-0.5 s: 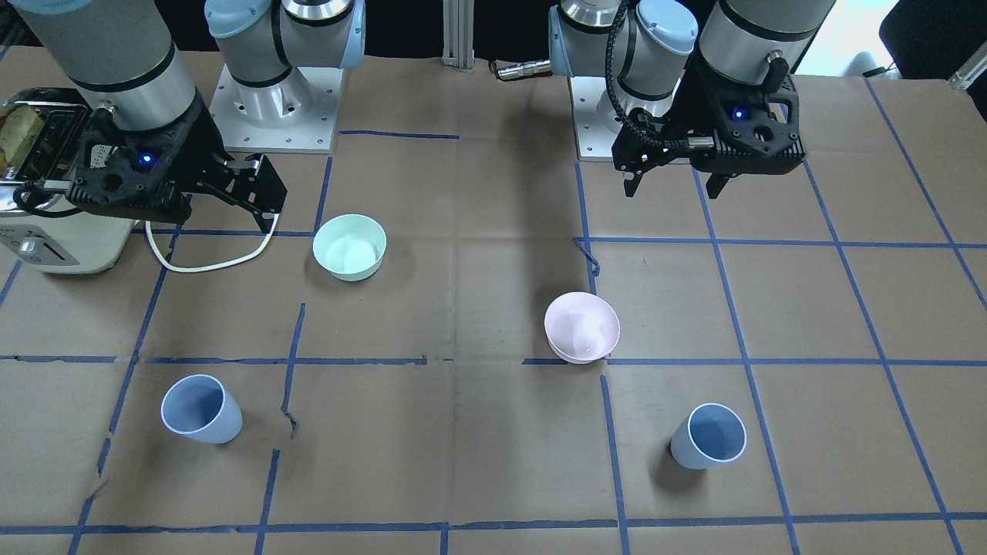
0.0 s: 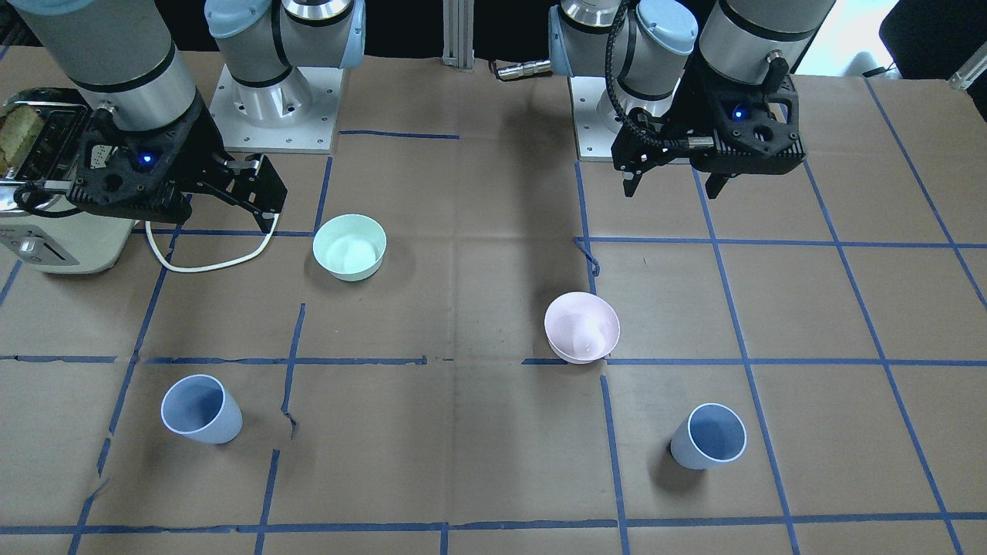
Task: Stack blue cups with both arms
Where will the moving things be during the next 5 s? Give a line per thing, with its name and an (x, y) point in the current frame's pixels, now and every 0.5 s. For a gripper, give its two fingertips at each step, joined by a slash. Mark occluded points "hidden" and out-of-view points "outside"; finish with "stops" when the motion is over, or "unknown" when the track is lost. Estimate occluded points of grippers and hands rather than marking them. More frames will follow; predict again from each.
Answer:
blue cup: (202, 410) (202, 410) (202, 410) (202, 410) (202, 410) (202, 410) (199, 409) (193, 407) (187, 405) (170, 353) (150, 284)
blue cup: (708, 436) (708, 436) (708, 436) (708, 436) (708, 436) (708, 436) (672, 434) (598, 428) (523, 422) (474, 422) (435, 422)
robot's left gripper: (705, 194)/(630, 192) (706, 195)/(631, 193) (710, 237)/(634, 233) (704, 377)/(632, 372) (718, 425)/(652, 423) (704, 440)/(652, 440) (680, 447)/(663, 447) (652, 444)/(648, 444) (512, 428)/(507, 428) (426, 418)/(421, 418) (447, 412)/(403, 413)
robot's right gripper: (267, 229)/(189, 220) (264, 231)/(186, 222) (189, 290)/(105, 285) (125, 361)/(36, 365) (145, 389)/(67, 394) (173, 397)/(102, 401) (188, 400)/(121, 404) (180, 403)/(138, 405) (155, 403)/(152, 403) (128, 352)/(124, 352) (104, 270)/(100, 270)

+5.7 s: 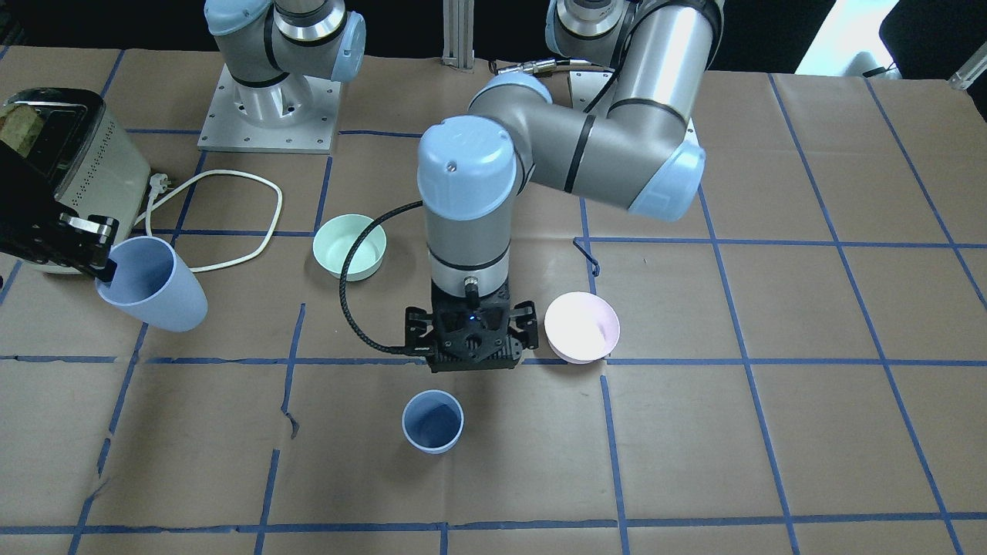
blue cup: (154, 284) (236, 317) (307, 346) (353, 367) (399, 388) (427, 398) (436, 400) (434, 403) stops
robot's left gripper: (521, 357)/(450, 360) (623, 285)/(545, 286) (701, 229)/(622, 232) (707, 191)/(632, 192) (704, 191)/(629, 189) (705, 190)/(630, 188) (710, 189)/(634, 189) (712, 190)/(636, 189) (711, 190)/(635, 189) (704, 191)/(628, 188) (701, 191)/(626, 188)
robot's right gripper: (113, 280)/(109, 280) (170, 321)/(166, 320) (296, 327)/(292, 326) (375, 348)/(371, 347) (387, 379)/(383, 377) (397, 383)/(394, 382) (410, 383)/(403, 381) (419, 390)/(372, 377) (342, 330)/(261, 310) (274, 236)/(195, 221) (277, 225)/(204, 212)

